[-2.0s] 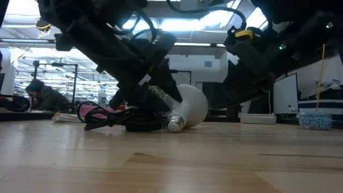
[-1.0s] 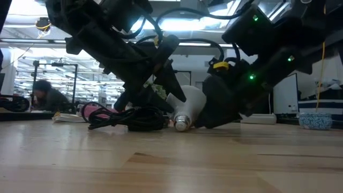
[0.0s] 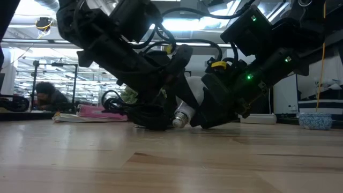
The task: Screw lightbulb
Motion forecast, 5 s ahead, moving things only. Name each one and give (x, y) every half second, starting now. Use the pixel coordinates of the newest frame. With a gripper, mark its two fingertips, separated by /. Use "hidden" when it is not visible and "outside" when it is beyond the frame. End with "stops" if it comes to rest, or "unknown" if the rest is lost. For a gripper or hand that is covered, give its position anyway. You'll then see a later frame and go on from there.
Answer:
white light bulb: (190, 100) (194, 92) (199, 78) (200, 56) (185, 45) (159, 52) (139, 57) (149, 52) (156, 52) stops
robot's left gripper: (186, 116)/(197, 108) (188, 114)/(197, 107) (195, 92)/(203, 83) (194, 68)/(202, 58) (180, 47)/(187, 38) (154, 58)/(162, 52) (133, 69)/(140, 64) (149, 60)/(154, 55) (156, 65)/(160, 59) (156, 69)/(160, 63) (155, 69)/(159, 63)
robot's right gripper: (191, 125)/(202, 128) (192, 125)/(202, 128) (199, 102)/(207, 106) (218, 90)/(225, 91) (218, 66)/(225, 70) (217, 61)/(224, 64) (199, 49)/(206, 56) (186, 52)/(193, 61) (178, 50)/(185, 60) (176, 42)/(182, 53) (184, 47)/(193, 53)

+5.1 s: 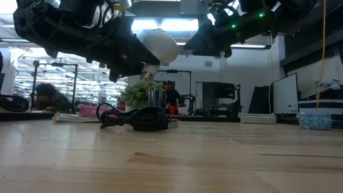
white light bulb: (158, 53) (159, 48) (159, 52) (160, 56) (161, 59) (162, 61) (162, 60) (162, 58) (162, 58) (160, 55) (164, 62)
bundled black power cord: (135, 118) (135, 118) (135, 118) (135, 118) (137, 118) (141, 118) stops
chrome lamp socket base: (157, 111) (157, 111) (157, 111) (157, 111) (160, 111) (166, 111) stops
robot's left gripper: (155, 69)/(159, 62) (157, 62)/(160, 57) (157, 66)/(160, 61) (163, 70)/(165, 64) (168, 75)/(170, 71) (168, 76)/(171, 71) (168, 74)/(171, 69) (168, 72)/(171, 68) (168, 72)/(171, 68) (165, 69)/(168, 64) (167, 76)/(170, 73)
robot's right gripper: (184, 48)/(192, 54) (193, 37)/(198, 43) (204, 34)/(208, 41) (184, 49)/(189, 56) (177, 44)/(181, 53) (181, 60)/(185, 66) (195, 82)/(197, 89) (196, 82)/(199, 92) (197, 100)/(200, 107) (194, 103)/(198, 110) (184, 89)/(188, 98)

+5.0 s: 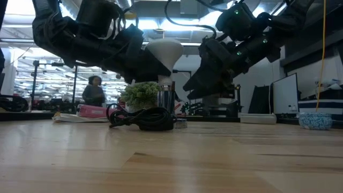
white light bulb: (164, 62) (163, 65) (164, 68) stops
bundled black power cord: (141, 118) (140, 118) (140, 118) (140, 118) (140, 118) (139, 117) (144, 114) (157, 112) (188, 113) (192, 113) (189, 110)
robot's left gripper: (167, 76)/(170, 73) (165, 79)/(169, 77) (164, 86)/(168, 83) stops
robot's right gripper: (184, 89)/(188, 98) (182, 81)/(184, 92) (184, 77)/(186, 88) (182, 85)/(188, 96) (160, 103)/(169, 113) (162, 122)/(174, 127) (170, 127)/(173, 129) (188, 126)/(189, 126) (203, 124)/(204, 123) (202, 120)/(203, 119) (191, 110)/(192, 110)

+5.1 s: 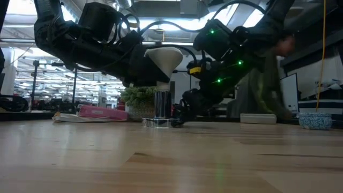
bundled black power cord: (189, 109) (192, 108) (193, 114) (192, 113) (193, 116) (193, 116) (193, 117) (193, 117) (196, 116) stops
robot's right gripper: (191, 110)/(192, 110) (192, 101)/(193, 100) (192, 104)/(196, 102) (193, 100)/(198, 95) (195, 100)/(198, 97) (186, 96)/(188, 98) (180, 102)/(181, 106) (178, 123)/(181, 123) (184, 122)/(188, 120) (185, 121)/(189, 118) (187, 106)/(191, 104)

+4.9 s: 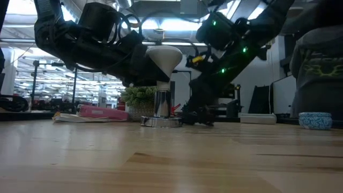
robot's left gripper: (165, 84)/(168, 82) (165, 85)/(168, 82) (165, 84)/(168, 81) (164, 84)/(168, 82) (163, 85)/(167, 83) (162, 86)/(166, 84) (161, 86)/(165, 85) (162, 81)/(166, 81) (162, 81)/(166, 81) (162, 81)/(166, 79) (163, 77)/(168, 75)
robot's right gripper: (185, 111)/(190, 108) (188, 102)/(190, 102) (190, 114)/(192, 112) (185, 120)/(189, 117) (178, 127)/(183, 124) (178, 128)/(182, 125) (184, 124)/(185, 120) (184, 125)/(184, 123) (179, 119)/(181, 118) (180, 121)/(182, 119) (184, 124)/(185, 122)

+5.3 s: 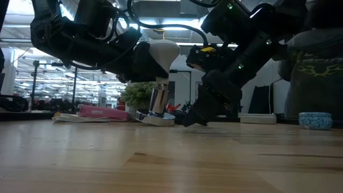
white light bulb: (161, 63) (160, 63) (158, 66) (155, 69) (161, 70) (170, 69) stops
bundled black power cord: (189, 116) (189, 116) (188, 116) (187, 116) (193, 117) (203, 117) (204, 117) (201, 117) (195, 116) (190, 115) (191, 116)
chrome lamp socket base: (157, 109) (156, 110) (154, 110) (153, 110) (158, 111) (166, 111) stops
robot's left gripper: (163, 77)/(168, 74) (159, 71)/(165, 69) (153, 86)/(159, 85) (154, 87)/(159, 85) (162, 88)/(167, 86) (169, 87)/(175, 85) (168, 86)/(174, 85) stops
robot's right gripper: (184, 124)/(186, 122) (188, 128)/(190, 126) (189, 128)/(190, 126) (189, 129)/(190, 126) (192, 103)/(193, 101) (198, 103)/(199, 100) (198, 103)/(199, 101) (196, 123)/(199, 118) (183, 124)/(187, 120) (188, 122)/(191, 117) (190, 109)/(192, 107)

